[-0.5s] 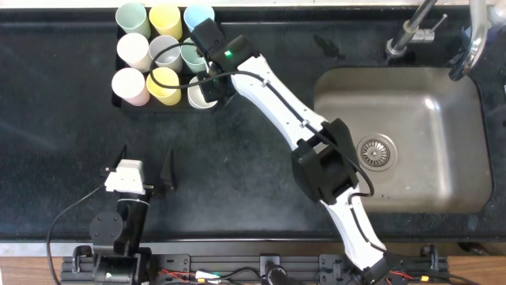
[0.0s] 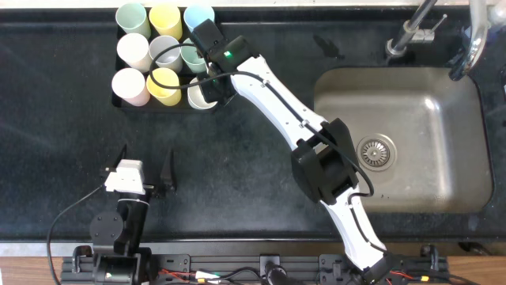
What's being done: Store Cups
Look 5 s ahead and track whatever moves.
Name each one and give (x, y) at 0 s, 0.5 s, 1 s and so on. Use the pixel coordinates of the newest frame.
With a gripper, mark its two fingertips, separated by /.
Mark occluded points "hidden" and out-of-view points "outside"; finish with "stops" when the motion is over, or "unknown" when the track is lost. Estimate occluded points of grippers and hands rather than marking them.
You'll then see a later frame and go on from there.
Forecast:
robot's right gripper: (218, 93)/(219, 93) (219, 90)/(220, 90) (218, 88)/(222, 87) (212, 91)/(225, 86) (212, 57)/(235, 49) (269, 45)/(315, 22) (328, 96)/(376, 81) (331, 119)/(377, 107) (331, 131)/(377, 119) (331, 144)/(374, 134) (337, 147)/(381, 140)

